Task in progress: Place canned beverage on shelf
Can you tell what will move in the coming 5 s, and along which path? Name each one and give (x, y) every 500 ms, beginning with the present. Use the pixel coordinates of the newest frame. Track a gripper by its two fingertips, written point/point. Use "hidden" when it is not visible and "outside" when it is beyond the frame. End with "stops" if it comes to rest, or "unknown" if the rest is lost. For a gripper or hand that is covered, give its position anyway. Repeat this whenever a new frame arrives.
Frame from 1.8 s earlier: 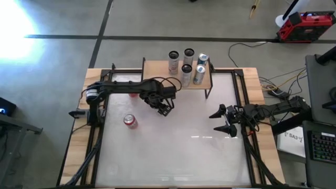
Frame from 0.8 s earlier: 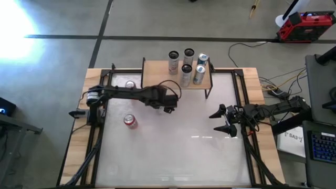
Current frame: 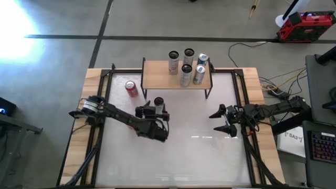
white can with black lid: (159, 106) (159, 106) (159, 106) (158, 105) (158, 105) (157, 105) (158, 106) (164, 103) (171, 92) (170, 81) (169, 77)
robot's left gripper: (152, 101)/(165, 103) (152, 102)/(165, 105) (152, 102)/(164, 104) (154, 103)/(163, 105) (154, 103)/(163, 105) (152, 100)/(164, 102) (154, 100)/(162, 101) (162, 98)/(170, 101) (169, 85)/(178, 86) (166, 76)/(175, 76) (165, 72)/(174, 71)

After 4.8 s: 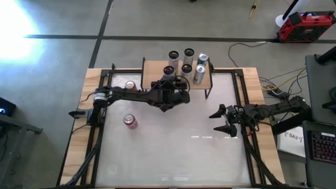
robot's left gripper: (165, 73)/(174, 73) (165, 70)/(173, 70) (165, 70)/(174, 69) (164, 70)/(175, 70) (164, 76)/(179, 77) (160, 85)/(176, 90) (163, 88)/(177, 95) (156, 84)/(169, 93) (141, 88)/(152, 94) (128, 85)/(138, 94) (122, 86)/(130, 94)

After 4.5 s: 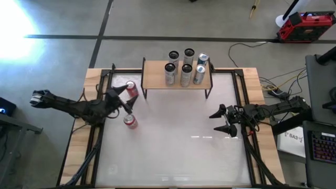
robot's left gripper: (128, 85)/(138, 94) (122, 86)/(130, 94) (117, 85)/(126, 92) stops
robot's right gripper: (213, 129)/(209, 118) (213, 129)/(209, 118) (213, 129)/(209, 118) (213, 129)/(209, 118) (213, 130)/(209, 118) (213, 118)/(210, 110) (217, 97)/(221, 89) (218, 92)/(228, 90) (214, 93)/(225, 93) (207, 91)/(220, 89) (201, 86)/(213, 83)

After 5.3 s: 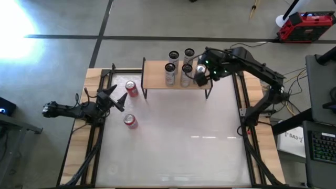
robot's right gripper: (198, 82)/(210, 77) (192, 73)/(205, 73) (192, 69)/(205, 73) (192, 68)/(203, 75) (192, 70)/(202, 75) (192, 70)/(202, 75) (193, 70)/(203, 73) (194, 71)/(202, 74) (197, 72)/(205, 72) (198, 75)/(206, 73) (197, 75)/(205, 73)

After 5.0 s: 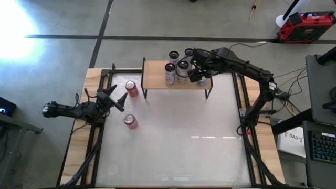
robot's right gripper: (197, 75)/(205, 73) (196, 75)/(204, 73) (197, 76)/(207, 73) (197, 72)/(210, 73) (197, 72)/(209, 76) (198, 73)/(206, 75) (196, 73)/(204, 73) (195, 73)/(206, 74) (195, 76)/(210, 77) (190, 78)/(205, 76) (180, 69)/(194, 67)

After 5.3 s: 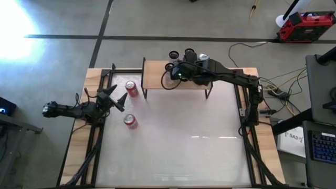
white can with black lid: hidden (183, 70) (183, 70) (183, 70) (185, 70) (187, 72) (189, 73) stops
robot's right gripper: (177, 67)/(191, 65) (176, 66)/(191, 65) (176, 66)/(190, 65) (177, 66)/(191, 65) (179, 66)/(189, 66) (181, 68)/(191, 68) (183, 69)/(192, 68) (183, 69)/(193, 68) (183, 68)/(193, 66) (185, 65)/(196, 64) (179, 62)/(191, 61)

